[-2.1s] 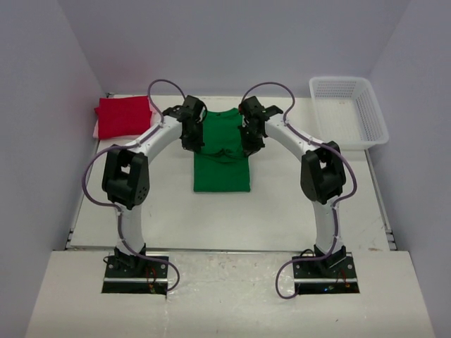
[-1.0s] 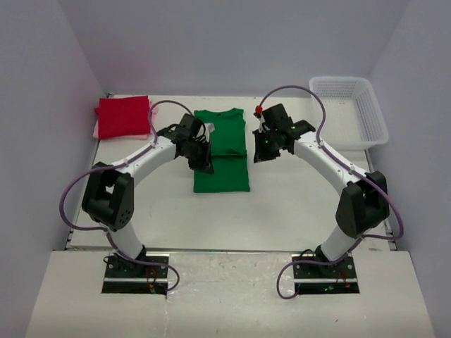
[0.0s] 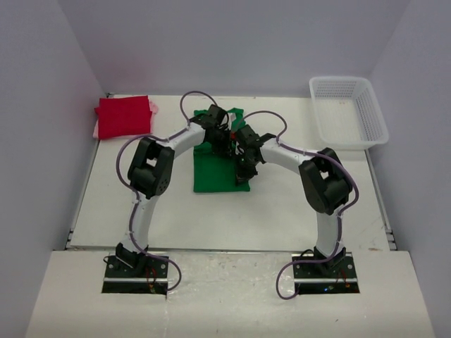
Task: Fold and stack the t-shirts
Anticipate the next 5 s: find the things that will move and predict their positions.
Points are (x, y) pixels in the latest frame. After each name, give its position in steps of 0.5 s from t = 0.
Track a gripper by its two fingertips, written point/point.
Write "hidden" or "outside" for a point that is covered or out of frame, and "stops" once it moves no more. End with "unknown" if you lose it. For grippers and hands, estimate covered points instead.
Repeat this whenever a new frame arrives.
green t-shirt: (221, 151) (219, 149) (219, 149) (218, 149) (217, 150) (216, 150) (216, 150) (216, 151) (212, 157) (209, 172) (218, 182)
robot's left gripper: (233, 158)/(233, 158) (221, 139)/(221, 139) (208, 132)/(208, 132) (204, 157)/(204, 157) (203, 157)/(203, 157) (196, 165)/(196, 165) (204, 161)/(204, 161) (201, 187)/(201, 187) (201, 191)/(201, 191) (196, 218)/(196, 218) (194, 226)/(194, 226)
robot's right gripper: (236, 184)/(236, 184) (235, 185)/(235, 185) (240, 178)/(243, 178) (245, 179)/(245, 179) (243, 180)/(243, 180) (242, 187)/(242, 187) (241, 187)/(241, 187) (241, 187)/(241, 187) (241, 187)/(241, 187) (240, 209)/(240, 209) (243, 228)/(243, 228)

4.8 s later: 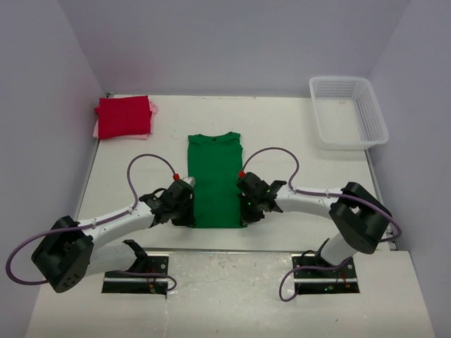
robot's left gripper: (194, 223)/(194, 223) (195, 227)/(195, 227) (193, 222)/(194, 222) (190, 216)/(196, 216) (188, 226)/(194, 224) (188, 225)/(194, 224) (185, 227)/(195, 224) (182, 231)/(194, 229) (187, 229)/(196, 227) (194, 230)/(195, 230) (195, 228)/(195, 228)
robot's right gripper: (241, 224)/(241, 224) (245, 227)/(245, 227) (243, 225)/(259, 223) (238, 227)/(254, 225) (236, 226)/(249, 226) (238, 230)/(241, 231) (244, 231)/(244, 231) (244, 231)/(244, 231) (247, 231)/(247, 231) (247, 231)/(247, 231) (251, 230)/(251, 230)

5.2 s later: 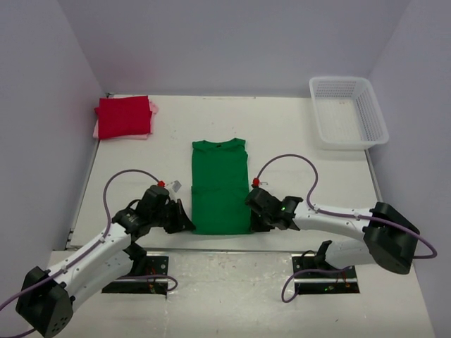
green t-shirt: (221, 187) (220, 190) (219, 180) (221, 168) (214, 153) (214, 152) (214, 152) (214, 152) (214, 153) stops
robot's left gripper: (194, 228)/(194, 228) (192, 230)/(192, 230) (195, 210)/(195, 210) (205, 155)/(205, 155) (187, 147)/(190, 146) (196, 123)/(196, 122) (220, 142)/(220, 142) (216, 137)/(216, 137) (207, 126)/(207, 126) (203, 133)/(203, 133) (220, 147)/(220, 147)
robot's right gripper: (251, 228)/(251, 228) (251, 228)/(251, 228) (250, 206)/(250, 206) (242, 153)/(242, 153) (240, 134)/(248, 133) (248, 133)/(249, 133) (228, 149)/(228, 149) (227, 167)/(227, 167) (230, 172)/(230, 172) (232, 172)/(232, 172) (226, 151)/(226, 151)

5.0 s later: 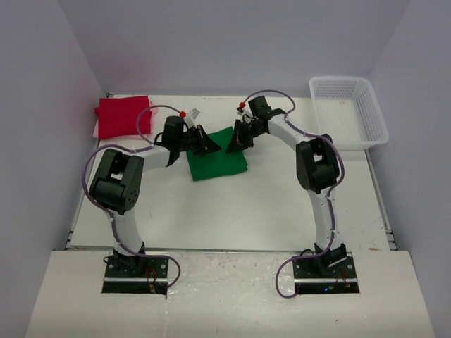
green t-shirt: (216, 155) (217, 157) (220, 162) (220, 168) (220, 168) (220, 168) (220, 168) (239, 169) (192, 139) (156, 116) (155, 97)
robot's left gripper: (220, 148)/(220, 148) (215, 171)/(215, 171) (213, 178)/(213, 178) (214, 183)/(214, 183) (189, 156)/(209, 151) (183, 172)/(200, 166) (194, 172)/(209, 167) (225, 170)/(225, 170) (178, 132)/(178, 132) (151, 108)/(151, 108) (149, 83)/(149, 83)
robot's right gripper: (227, 152)/(227, 152) (238, 158)/(238, 158) (241, 175)/(241, 175) (244, 174)/(244, 174) (239, 160)/(250, 160) (255, 168)/(266, 167) (259, 174)/(270, 173) (263, 177)/(274, 175) (262, 183)/(273, 181) (257, 194)/(267, 192) (257, 199)/(267, 197)

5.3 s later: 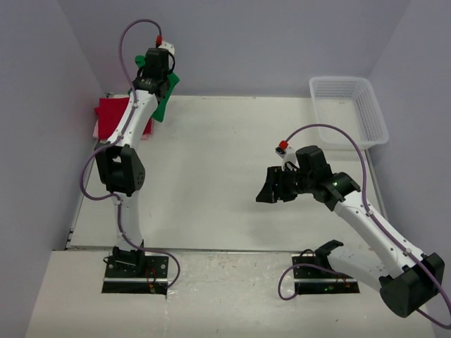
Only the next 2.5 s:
green t-shirt: (154, 87) (145, 93) (139, 102) (131, 107) (126, 108) (126, 108)
robot's left gripper: (147, 81)/(147, 81) (135, 83)/(135, 83) (131, 96)/(131, 96) (119, 108)/(119, 108) (85, 102)/(102, 101) (142, 51)/(169, 47)
robot's right gripper: (257, 199)/(267, 197) (258, 199)/(268, 197) (258, 200)/(269, 199) (256, 202)/(267, 202) (250, 205)/(261, 204) (256, 190)/(269, 189)

